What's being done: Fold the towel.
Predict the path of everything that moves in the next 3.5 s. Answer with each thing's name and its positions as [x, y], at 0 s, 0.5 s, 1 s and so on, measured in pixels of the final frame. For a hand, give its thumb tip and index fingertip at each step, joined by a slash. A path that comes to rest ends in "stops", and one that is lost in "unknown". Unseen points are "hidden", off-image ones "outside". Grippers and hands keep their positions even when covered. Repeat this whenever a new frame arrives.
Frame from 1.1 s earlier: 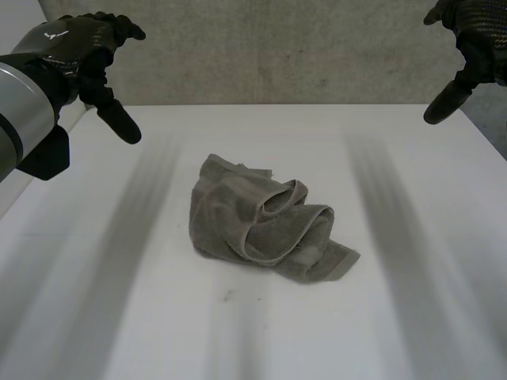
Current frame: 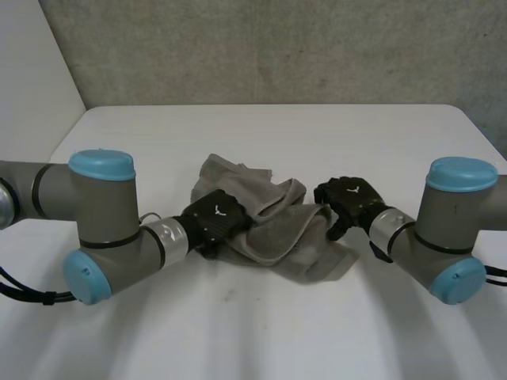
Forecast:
gray towel: [265, 222] [265, 70] [244, 206] [253, 236] [268, 241] [268, 240] [270, 182] [273, 97]
left robot hand: [233, 237]/[251, 222] outside [173, 231]/[179, 209] [180, 241]/[197, 160] [208, 244]/[246, 205] [223, 235]/[241, 219] [155, 153]/[172, 134] [57, 33]/[75, 8]
right robot hand: [332, 236]/[319, 203] outside [323, 232]/[306, 216] [358, 266]/[342, 249] [354, 286]/[339, 271] [357, 284]/[342, 269] [414, 178]/[400, 162] [495, 24]/[481, 8]

